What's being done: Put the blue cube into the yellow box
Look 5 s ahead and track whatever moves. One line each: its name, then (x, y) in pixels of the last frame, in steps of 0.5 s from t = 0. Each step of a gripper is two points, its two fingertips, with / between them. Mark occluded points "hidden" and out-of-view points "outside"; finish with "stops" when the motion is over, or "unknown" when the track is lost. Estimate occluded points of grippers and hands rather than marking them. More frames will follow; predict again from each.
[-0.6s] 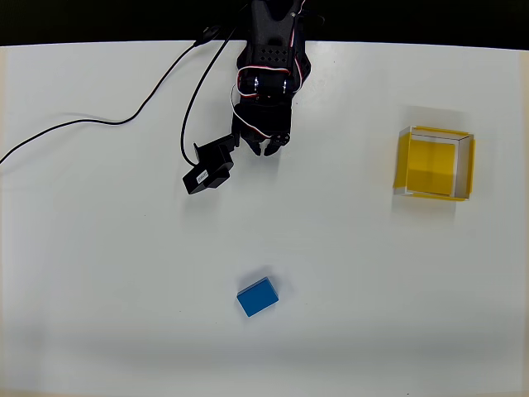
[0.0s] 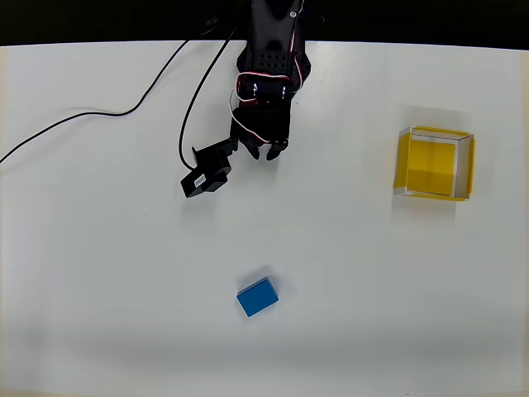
blue cube: (258, 297) (258, 297) (258, 297) (258, 297) (258, 297) (258, 297) (258, 297) (257, 294) (293, 283) (341, 255) (392, 222)
gripper: (259, 158)/(263, 158) (228, 212)/(263, 235) (204, 255)/(229, 295) (218, 277)/(241, 324) (239, 287)/(263, 332) (254, 279)/(275, 318) (249, 286)/(266, 316) (248, 287)/(260, 305) (279, 276)/(296, 290) (335, 264)/(358, 269) (379, 237)/(402, 229)

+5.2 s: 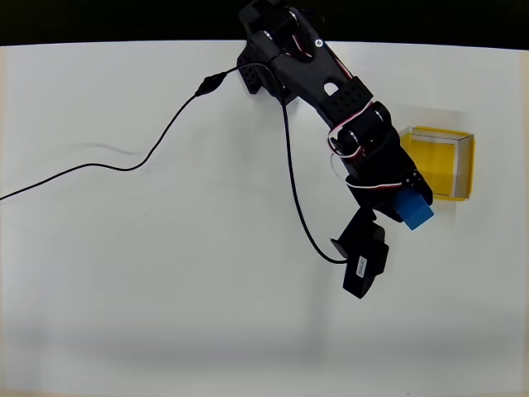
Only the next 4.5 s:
blue cube: (412, 208) (436, 188) (447, 176) (444, 163) (444, 150) stops
gripper: (403, 223)/(425, 211) (438, 199)/(457, 184) (442, 186)/(460, 172) (440, 187)/(471, 162) (429, 224)/(452, 208) (331, 252)/(333, 251) (281, 206)/(281, 206) (266, 179)/(266, 179) (262, 155)/(263, 155) (262, 155)/(263, 155)

